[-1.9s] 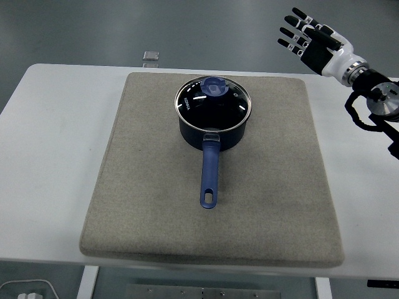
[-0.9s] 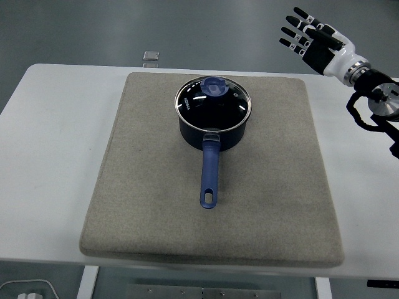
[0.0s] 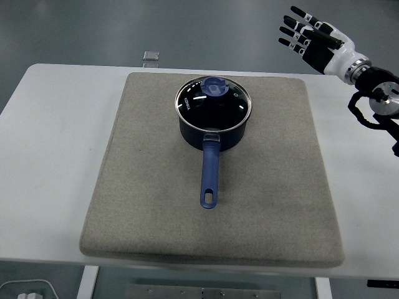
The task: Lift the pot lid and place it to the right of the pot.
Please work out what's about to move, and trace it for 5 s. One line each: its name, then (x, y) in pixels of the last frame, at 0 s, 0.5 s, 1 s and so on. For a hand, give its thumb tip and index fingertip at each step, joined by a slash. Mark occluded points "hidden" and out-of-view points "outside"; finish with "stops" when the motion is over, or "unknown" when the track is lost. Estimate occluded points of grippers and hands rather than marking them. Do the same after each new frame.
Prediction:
black and white robot hand: (285, 19)/(292, 8) (275, 17)/(283, 1) (263, 23)/(267, 3) (239, 57)/(235, 18) (227, 80)/(210, 39) (228, 96)/(198, 64) (231, 103)/(197, 76) (230, 103)/(197, 78) (228, 102)/(197, 80) (225, 102)/(197, 82) (224, 102)/(198, 83)

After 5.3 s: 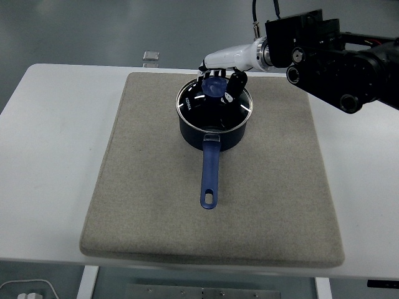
glass pot lid with blue knob: (214, 103) (214, 103) (214, 100) (225, 89) (259, 72) (287, 75) (296, 88) (297, 99) (293, 107) (289, 110) (286, 113)
black and white robot hand: (223, 102)/(199, 84) (223, 101)/(199, 83) (222, 98)/(199, 80) (233, 85)/(210, 69) (266, 68)/(247, 53) (293, 72)/(277, 56) (301, 86)/(287, 69) (302, 98)/(289, 82) (297, 107)/(286, 90) (293, 108)/(281, 89) (285, 101)/(269, 71)

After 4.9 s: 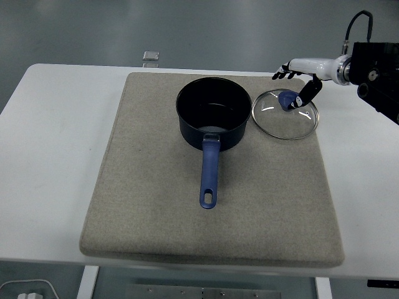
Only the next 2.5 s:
black and white robot hand: (291, 107)/(273, 78) (270, 85)/(257, 52) (250, 67)/(247, 35) (251, 46)/(253, 21) (260, 39)/(266, 19) (262, 40)/(269, 21)

